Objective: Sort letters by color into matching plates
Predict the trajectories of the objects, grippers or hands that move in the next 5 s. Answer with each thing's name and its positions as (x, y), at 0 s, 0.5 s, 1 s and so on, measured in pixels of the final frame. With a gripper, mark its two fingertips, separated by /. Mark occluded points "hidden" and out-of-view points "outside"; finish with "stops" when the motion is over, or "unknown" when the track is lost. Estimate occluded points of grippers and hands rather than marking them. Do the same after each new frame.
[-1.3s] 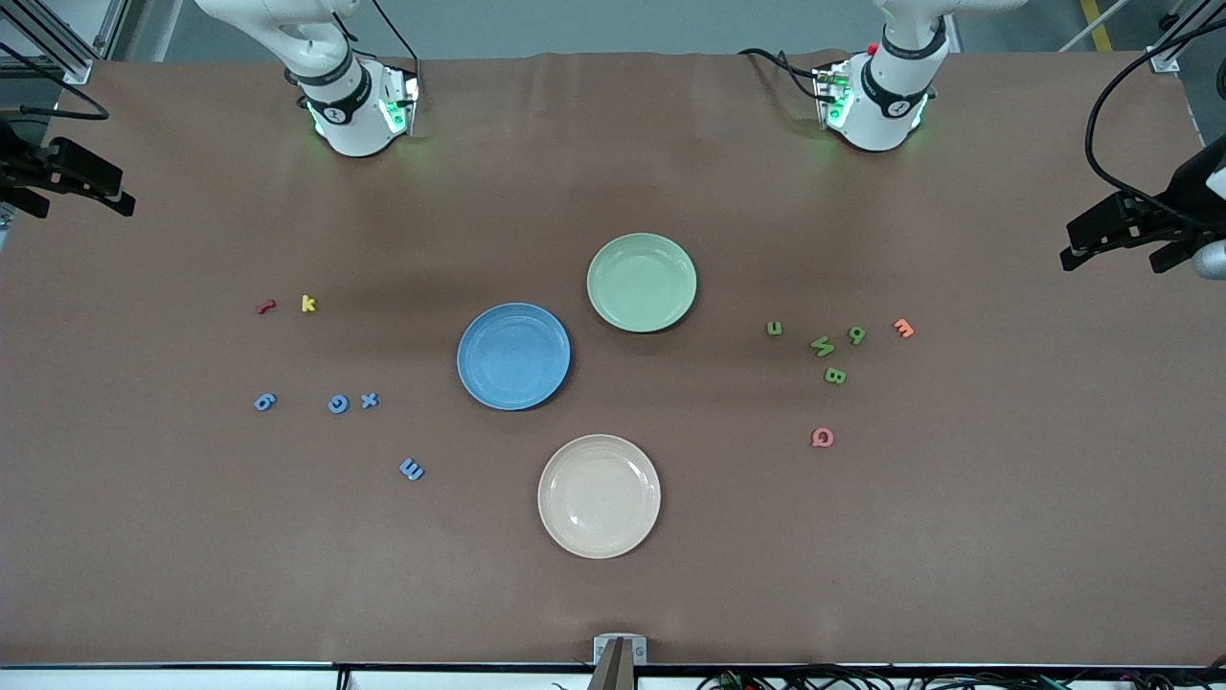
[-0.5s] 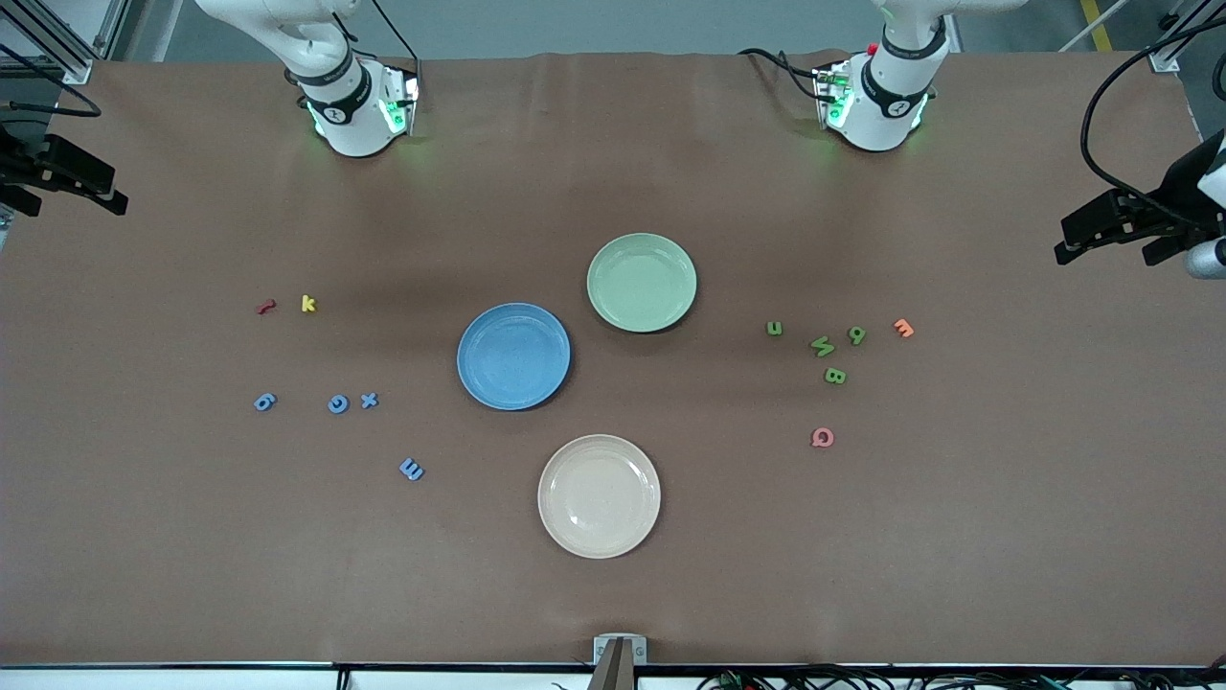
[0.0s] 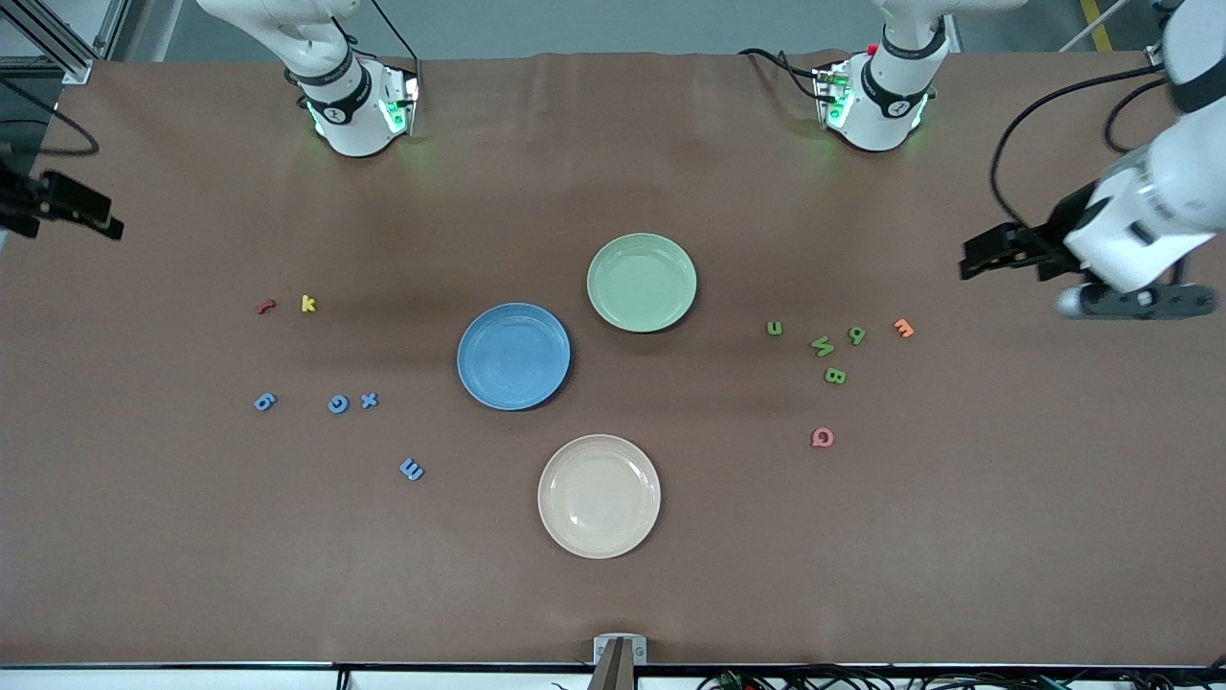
robot's left gripper: (958, 275)/(1029, 276) (831, 311)/(893, 308) (765, 311)/(819, 304) (748, 336)/(797, 325) (746, 330)/(792, 321) (751, 334)/(794, 326) (753, 335)/(787, 329) (765, 336)/(779, 334) (769, 343)/(782, 340) (733, 316)/(747, 313) (679, 277)/(693, 273)
robot's right gripper: (42, 234)/(120, 235) (101, 339)/(160, 345) (180, 390)/(215, 394) (227, 401)/(261, 404) (243, 411)/(276, 413) (248, 409)/(280, 412) (250, 404)/(281, 407) (257, 402)/(276, 403) (289, 396)/(308, 400) (452, 365)/(469, 374) (490, 349)/(521, 368)

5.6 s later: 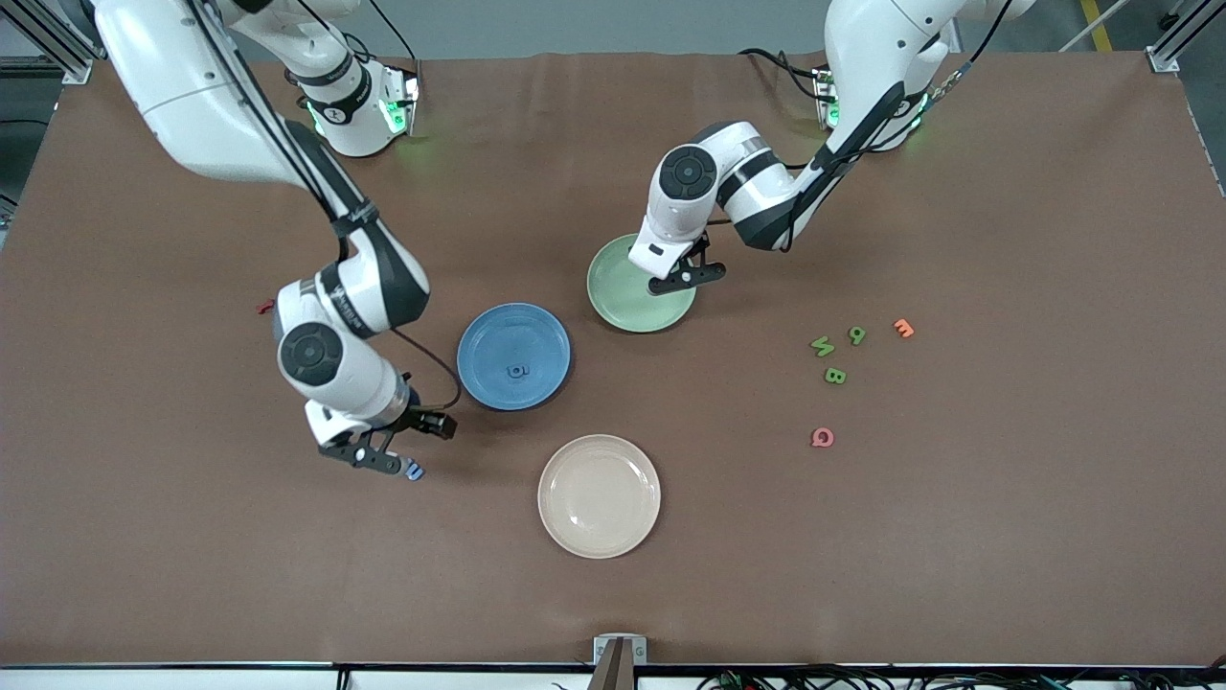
blue letter E: (412, 470) (412, 470) (412, 470) (412, 470) (412, 470) hidden hidden (483, 355) stops
robot's left gripper: (656, 266)/(670, 262) (641, 272)/(685, 262) (695, 319)/(742, 307) (767, 351)/(816, 342) (798, 361)/(847, 351) (803, 356)/(849, 346) (799, 354)/(841, 342) (801, 352)/(836, 341) (807, 351)/(824, 346) (804, 354)/(820, 349) (758, 344)/(776, 338)
robot's right gripper: (405, 422)/(447, 433) (397, 460)/(439, 460) (392, 476)/(432, 465) (391, 475)/(429, 463) (401, 475)/(415, 470) (421, 447)/(435, 446) (487, 372)/(501, 376) (472, 357)/(512, 370) (357, 384)/(409, 401) (318, 409)/(352, 416) (339, 408)/(368, 412)

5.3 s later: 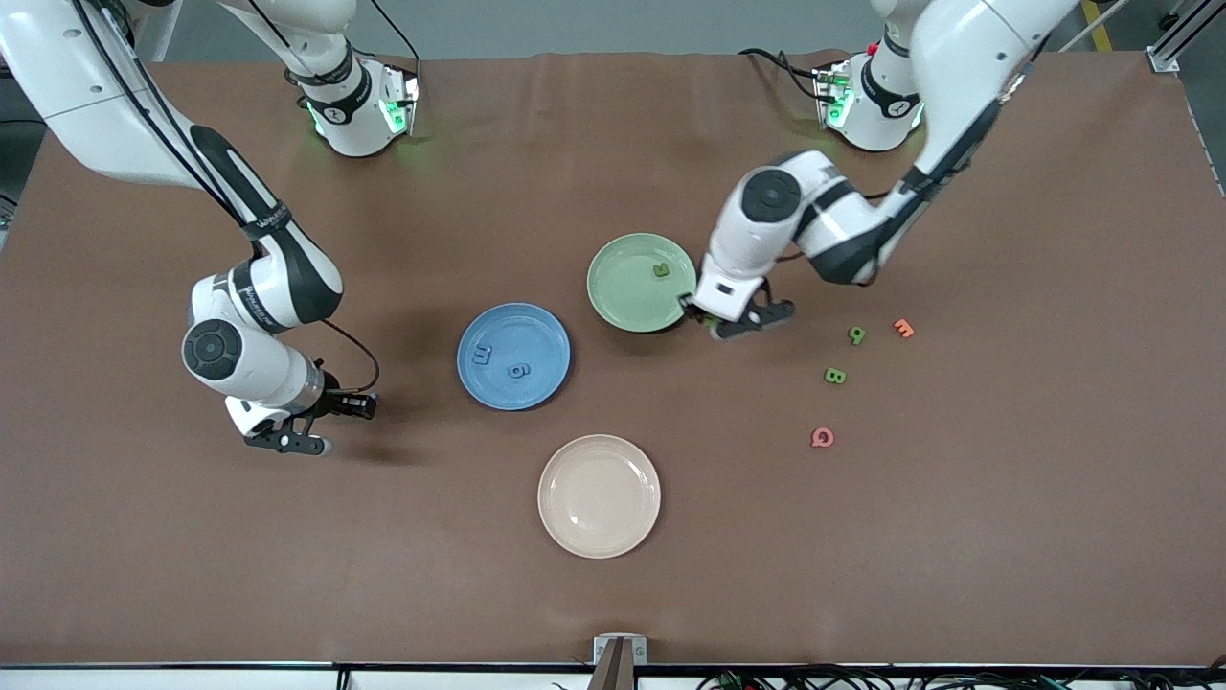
robot's left gripper: (700, 320)/(718, 314) (635, 258)/(652, 253) (630, 246)/(647, 241) (629, 256)/(647, 250) (621, 277)/(664, 263) (677, 303)/(724, 292) (758, 318)/(807, 309) (820, 329)/(870, 327) (845, 332)/(895, 333) (844, 331)/(890, 333) (840, 328)/(882, 330)
robot's right gripper: (340, 410)/(370, 414) (350, 408)/(379, 412) (355, 402)/(384, 405) (365, 401)/(379, 403) (391, 389)/(405, 392) (468, 366)/(490, 377) (409, 381)/(454, 395) (311, 417)/(339, 420) (307, 422)/(336, 424) (321, 416)/(350, 418) (322, 412)/(352, 414)

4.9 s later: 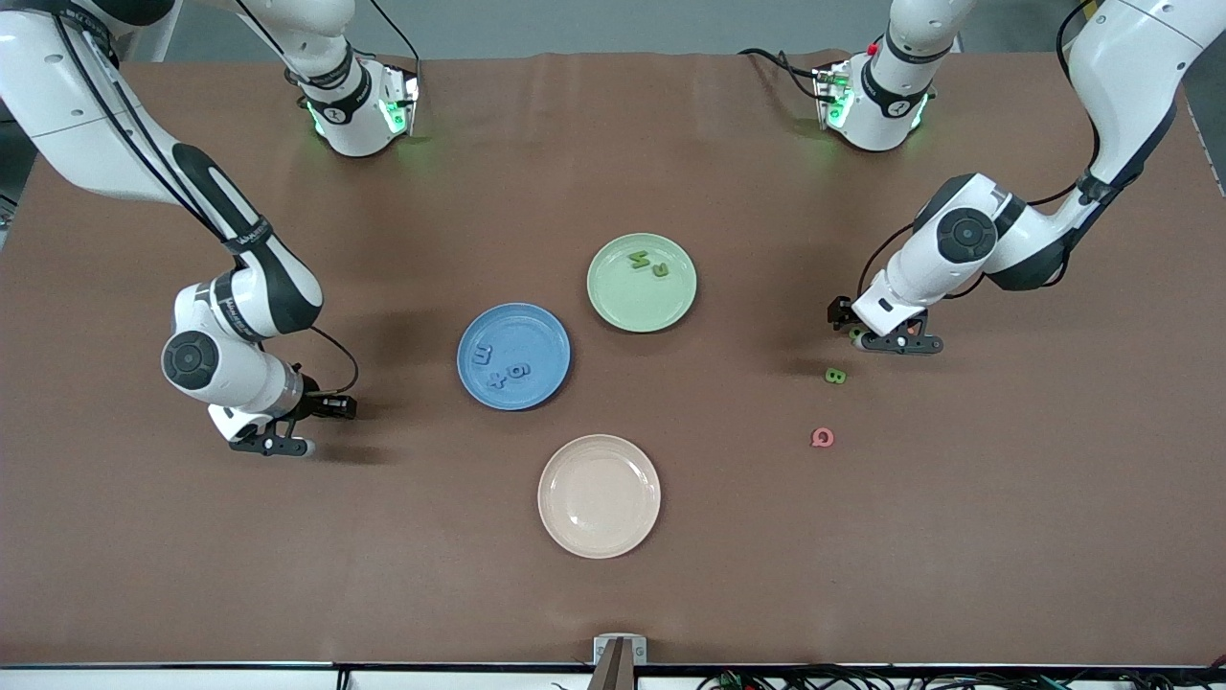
robot's left gripper: (838, 327)/(880, 329) (833, 329)/(872, 330) (839, 330)/(866, 331) (844, 334)/(863, 334) (847, 336)/(862, 336) (825, 330)/(841, 330) (745, 303)/(761, 301) (676, 276)/(692, 273) (652, 276)/(667, 273) (634, 285)/(649, 281) (629, 286)/(647, 282)
robot's right gripper: (322, 412)/(352, 414) (324, 410)/(349, 412) (328, 407)/(346, 408) (402, 379)/(419, 386) (482, 353)/(503, 365) (432, 355)/(478, 378) (310, 348)/(370, 364) (182, 314)/(250, 323) (118, 310)/(187, 323) (122, 306)/(192, 317) (116, 282)/(187, 292)

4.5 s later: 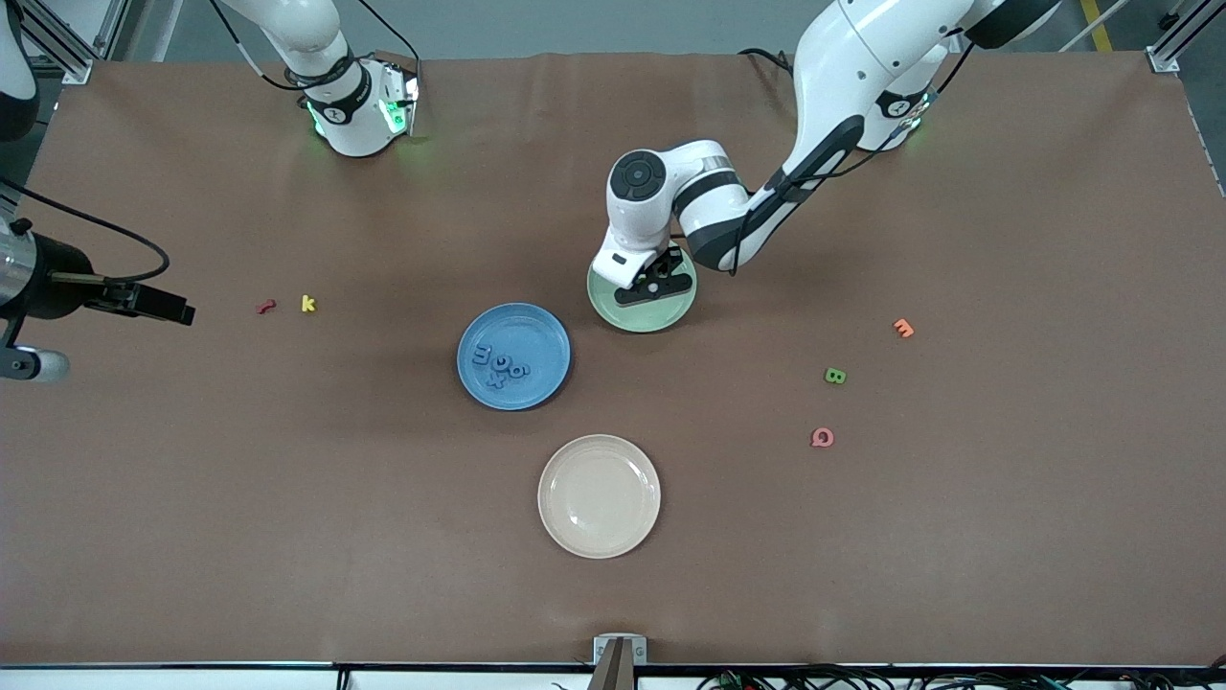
robot's left gripper: (634, 285)/(649, 281) (629, 286)/(647, 282) (620, 294)/(661, 284) (663, 315)/(710, 307) (724, 327)/(773, 325) (786, 355)/(836, 356) (810, 363)/(859, 366) (817, 368)/(862, 372) (816, 376)/(853, 379) (821, 380)/(844, 383) (824, 383)/(843, 385)
robot's right gripper: (122, 306)/(191, 317) (117, 282)/(188, 292) (124, 275)/(195, 282) (126, 289)/(198, 292) (115, 297)/(189, 300) (115, 306)/(189, 307) (93, 287)/(169, 290) (98, 279)/(174, 283) (87, 270)/(164, 274) (81, 247)/(158, 250) (76, 227)/(153, 230)

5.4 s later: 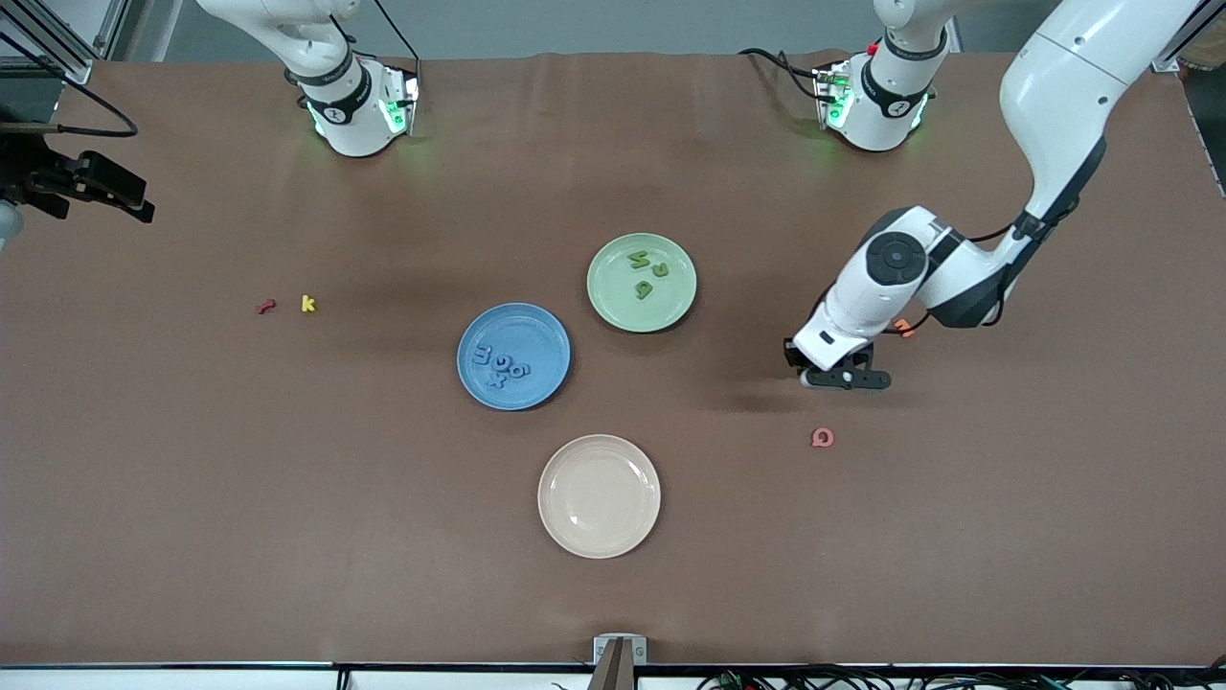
robot's left gripper: (799, 370)/(818, 371) (720, 317)/(740, 317) (653, 271)/(673, 270) (637, 269)/(655, 268) (619, 277)/(637, 276) (605, 286)/(624, 286) (595, 287)/(633, 286) (603, 315)/(653, 310) (635, 329)/(688, 324) (716, 319)/(771, 321) (871, 351)/(925, 350)

